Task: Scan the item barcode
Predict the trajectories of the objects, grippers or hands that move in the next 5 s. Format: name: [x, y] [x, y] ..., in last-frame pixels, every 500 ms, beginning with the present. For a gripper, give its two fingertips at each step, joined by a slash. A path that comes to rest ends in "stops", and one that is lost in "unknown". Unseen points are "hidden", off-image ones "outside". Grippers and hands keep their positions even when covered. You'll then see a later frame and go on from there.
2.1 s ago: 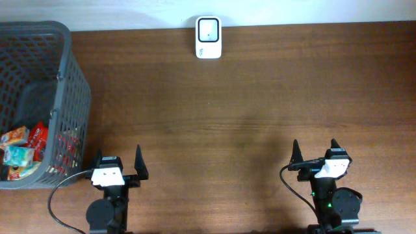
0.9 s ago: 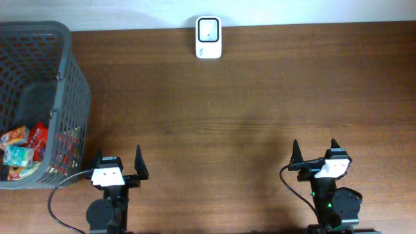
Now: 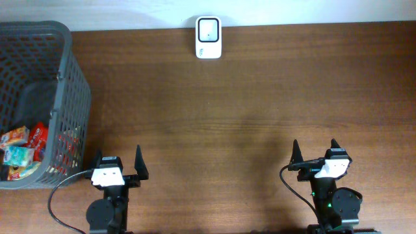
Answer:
red snack packet: [38, 140] [38, 140] [38, 140] [38, 140] [38, 140] [38, 140] [39, 141] [43, 139] [102, 110] [161, 81] [212, 68]
small orange pack: [14, 137] [14, 137] [14, 137] [14, 137] [14, 137] hidden hidden hidden hidden hidden [28, 122]
left gripper: [99, 148]/[138, 144] [98, 148]/[138, 144] [84, 140]/[140, 150] [33, 140]/[112, 144] [3, 95]/[31, 109] [12, 102]/[28, 112] [25, 118]/[37, 122] [42, 132]/[49, 130] [102, 107]/[109, 107] [162, 83]/[169, 85] [214, 72]/[221, 76]

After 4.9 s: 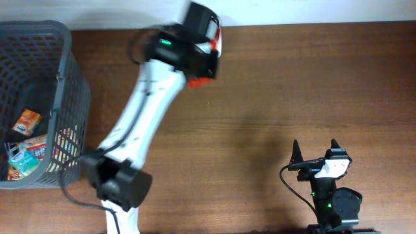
red snack packet: [204, 60] [235, 92] [234, 91] [234, 91] [234, 91] [234, 91] [234, 91] [243, 95] [249, 98] stops
yellow snack bag: [34, 157] [34, 157] [34, 157] [34, 157] [30, 144] [38, 92] [180, 96] [243, 99] [240, 104] [229, 110] [222, 114]
small teal pack: [24, 162] [24, 162] hidden [23, 168] hidden [66, 162] [69, 159] stops
left gripper: [207, 65]/[213, 68] [234, 91]/[244, 96] [3, 55]/[27, 60] [32, 127]/[47, 124] [31, 146]/[44, 144] outside [235, 94]/[245, 98] [243, 97]/[253, 101] [233, 78]/[240, 90] [207, 43]/[210, 66] [161, 47]/[163, 70]

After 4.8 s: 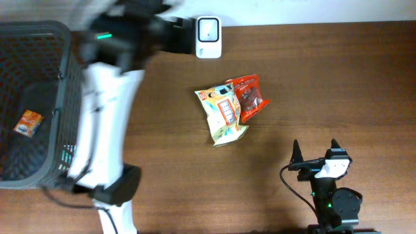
small teal pack: [70, 158] [70, 158] [70, 158] [69, 161] [64, 160] [53, 142] [99, 130] [144, 118] [182, 109] [186, 110] [190, 112]
left gripper: [192, 23]/[192, 52] [115, 84]/[121, 97] [38, 144]/[49, 142] [41, 149]/[52, 147] [41, 149]/[53, 147] [45, 131]/[56, 129] [93, 119]/[103, 119] [140, 108]/[151, 108] [163, 94]/[173, 96] [89, 72]/[97, 79] [15, 50]/[22, 62]

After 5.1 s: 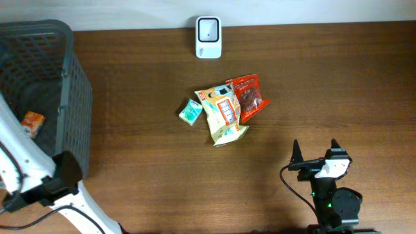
small orange pack: [31, 124] [31, 124] [31, 124] hidden [31, 124] [29, 101] [26, 65] [22, 28] [133, 56] [194, 114] [201, 136]
left gripper: [0, 45]/[6, 58] [36, 107]/[52, 104] [36, 120]/[53, 118] [31, 128]/[47, 126] [34, 113]/[51, 110] [33, 89]/[47, 88] [27, 59]/[38, 61] [22, 28]/[29, 34] [129, 49]/[134, 60] [192, 104]/[204, 107] [199, 78]/[202, 94]

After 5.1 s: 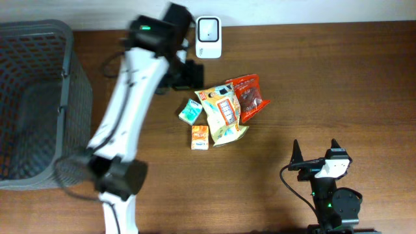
red snack packet: [248, 98] [248, 98] [248, 98] [248, 98] [248, 98] [250, 97] [254, 96] [255, 92] [263, 96] stops
yellow snack bag: [222, 114] [222, 114] [222, 114] [222, 114] [222, 114] [224, 113] [228, 113] [223, 115] [232, 93] stops
left gripper: [198, 68]/[198, 88] [156, 46]/[161, 72] stops
right gripper: [296, 139]/[333, 138] [296, 139]/[333, 138] [289, 143]/[326, 136] [273, 151]/[307, 129] [250, 109]/[263, 99] [241, 100]/[245, 91] [239, 111]/[243, 97] [232, 112]/[236, 103] [234, 89]/[237, 86] [236, 90]/[240, 83] [245, 85]/[250, 76]

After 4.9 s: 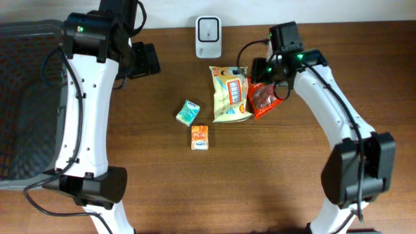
red snack packet: [263, 97] [263, 97] [263, 95] [261, 98] [261, 97] [263, 96] [265, 96] [265, 94] [285, 93] [264, 95] [242, 100]
yellow snack bag: [231, 94] [231, 94] [232, 94] [226, 98] [223, 98] [219, 98] [224, 100] [233, 102] [233, 102] [229, 104] [225, 105]
right gripper: [252, 79]/[255, 69] [219, 107]/[231, 104] [224, 109]/[234, 107] [219, 99]/[229, 98] [216, 99]/[226, 98] [214, 97]/[222, 95] [227, 89]/[233, 84] [258, 94]/[263, 81] [277, 92]/[284, 87] [256, 97]/[265, 96] [241, 100]/[250, 99]

